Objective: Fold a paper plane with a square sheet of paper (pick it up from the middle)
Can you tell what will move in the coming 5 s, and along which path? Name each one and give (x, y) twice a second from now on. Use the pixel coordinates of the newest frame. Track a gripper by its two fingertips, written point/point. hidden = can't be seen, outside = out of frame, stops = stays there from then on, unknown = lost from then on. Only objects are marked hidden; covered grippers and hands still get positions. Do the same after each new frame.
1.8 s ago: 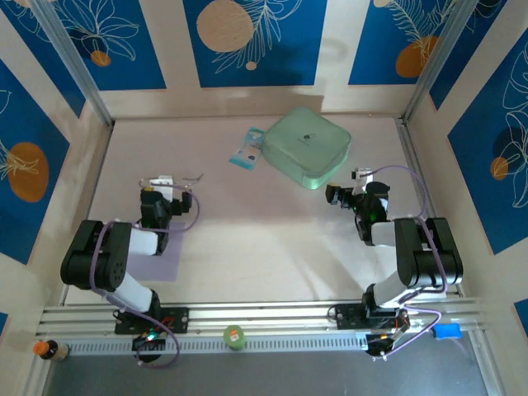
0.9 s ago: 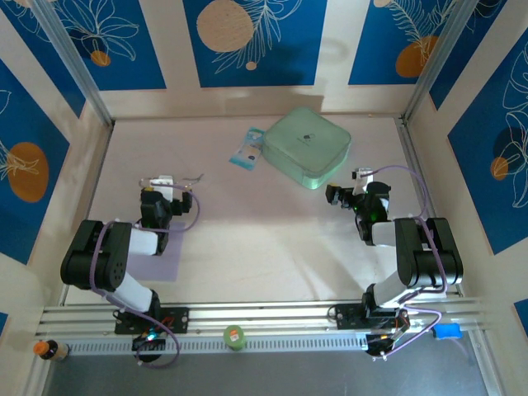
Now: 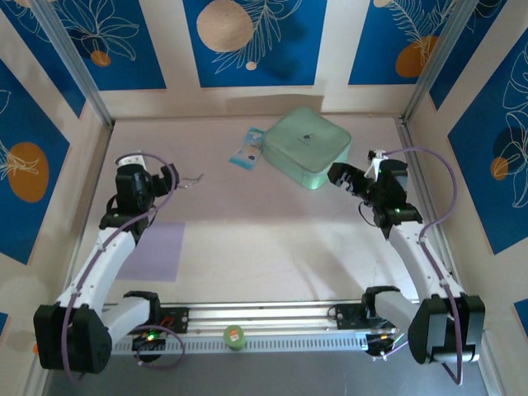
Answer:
purple square sheet of paper: (149, 251) (149, 251) (152, 249) (181, 243) (210, 238) (218, 237) (223, 236) (231, 237) (238, 239) stops
robot's left gripper: (138, 179)/(168, 169) (154, 234)/(178, 217) (160, 249)/(183, 231) (187, 242)/(206, 222) (229, 236)/(250, 219) (208, 219)/(233, 211) (215, 232)/(239, 225) (227, 233)/(250, 222) (222, 233)/(247, 224) (218, 218)/(245, 219) (226, 218)/(250, 221)
robot's right gripper: (333, 168)/(356, 178) (293, 198)/(313, 203) (285, 203)/(305, 209) (284, 203)/(305, 210) (287, 206)/(309, 215) (287, 208)/(309, 217) (284, 212)/(306, 222) (285, 212)/(307, 223) (286, 212)/(308, 223) (286, 210)/(308, 221) (283, 207)/(305, 218)

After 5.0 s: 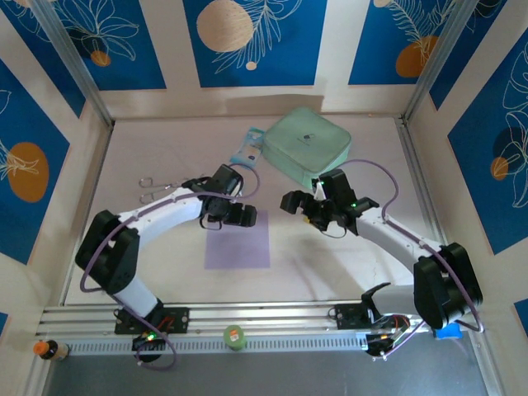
purple square sheet of paper: (238, 239) (238, 239) (238, 239) (238, 239) (238, 239) (238, 239) (239, 239) (242, 238) (253, 236) (274, 225) (277, 227)
robot's left gripper: (226, 218)/(250, 221) (223, 231)/(249, 232) (222, 237)/(251, 238) (222, 239)/(251, 239) (223, 239)/(251, 239) (223, 239)/(252, 239) (224, 239)/(252, 239) (231, 238)/(250, 238) (244, 236)/(255, 236) (270, 221)/(278, 219) (272, 225)/(278, 221)
robot's right gripper: (283, 207)/(305, 218) (275, 203)/(297, 215) (272, 206)/(294, 218) (273, 208)/(295, 220) (275, 211)/(297, 224) (276, 215)/(298, 227) (277, 216)/(299, 228) (281, 216)/(303, 229) (291, 211)/(313, 225) (306, 211)/(326, 227) (311, 211)/(325, 224)

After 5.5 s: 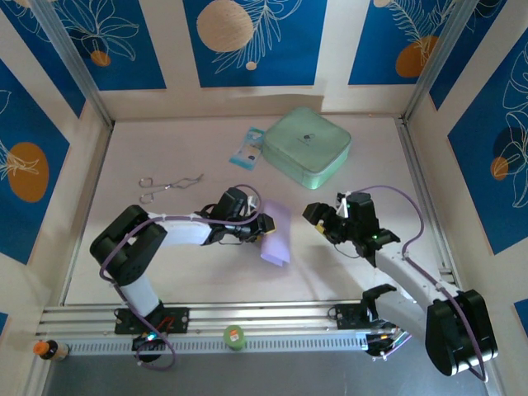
purple square sheet of paper: (276, 233) (275, 233) (271, 238) (269, 238) (263, 238) stops
robot's left gripper: (269, 232)/(275, 228) (268, 234)/(274, 229) (263, 239)/(270, 235) (257, 240)/(269, 234) (247, 240)/(260, 236) (244, 238)/(256, 235) stops
robot's right gripper: (304, 213)/(317, 225) (300, 212)/(313, 224) (295, 214)/(307, 225) (290, 216)/(302, 227) (286, 216)/(298, 227) (283, 218)/(294, 227) (281, 219)/(293, 229) (281, 222)/(290, 229) (280, 220)/(290, 228) (280, 221)/(290, 229) (289, 222)/(298, 229)

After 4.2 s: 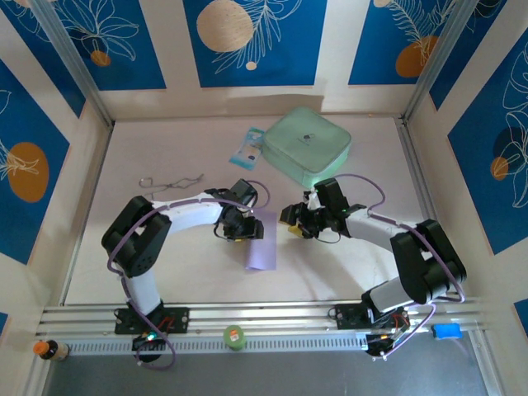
robot's left gripper: (243, 239)/(258, 238) (242, 239)/(258, 238) (242, 239)/(258, 238) (242, 239)/(258, 239) (242, 239)/(258, 239) (242, 239)/(258, 239) (242, 239)/(258, 239) (242, 239)/(258, 239) (242, 239)/(258, 239) (246, 232)/(262, 231) (265, 222)/(265, 222)
robot's right gripper: (280, 221)/(290, 228) (280, 221)/(290, 229) (298, 220)/(306, 228) (303, 222)/(311, 231) (298, 225)/(306, 233) (289, 225)/(293, 229) (278, 230)/(278, 231) (270, 238)/(270, 238) (269, 238)/(269, 238) (275, 236)/(275, 236) (277, 234)/(277, 234)

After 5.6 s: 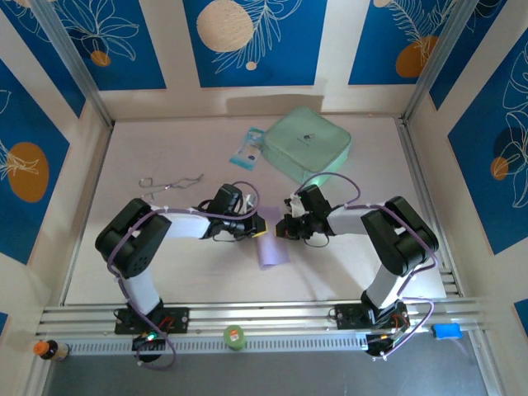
robot's left gripper: (266, 230)/(267, 230) (264, 230)/(265, 230) (260, 235)/(261, 235) (260, 230)/(262, 230) (258, 227)/(259, 227) (262, 218)/(263, 218) (259, 221)/(261, 220) (259, 218)/(260, 217) (257, 213)/(258, 213) (256, 210)/(257, 209) (253, 206)/(254, 205)

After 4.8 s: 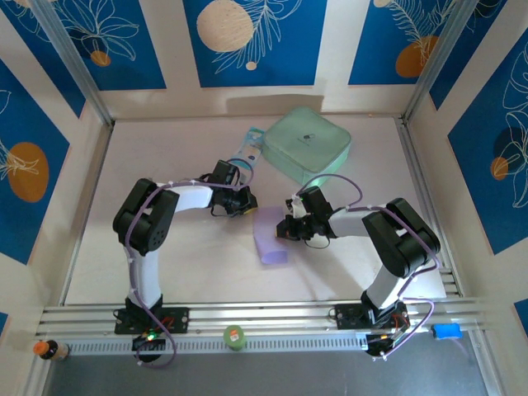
robot's left gripper: (254, 208)/(256, 207) (249, 201)/(250, 200) (261, 229)/(262, 228) (261, 240)/(262, 239) (253, 244)/(255, 244) (262, 240)/(264, 239) (252, 253)/(254, 252) (264, 246)/(266, 246) (255, 259)/(257, 259) (263, 251)/(263, 251) (259, 265)/(260, 265)

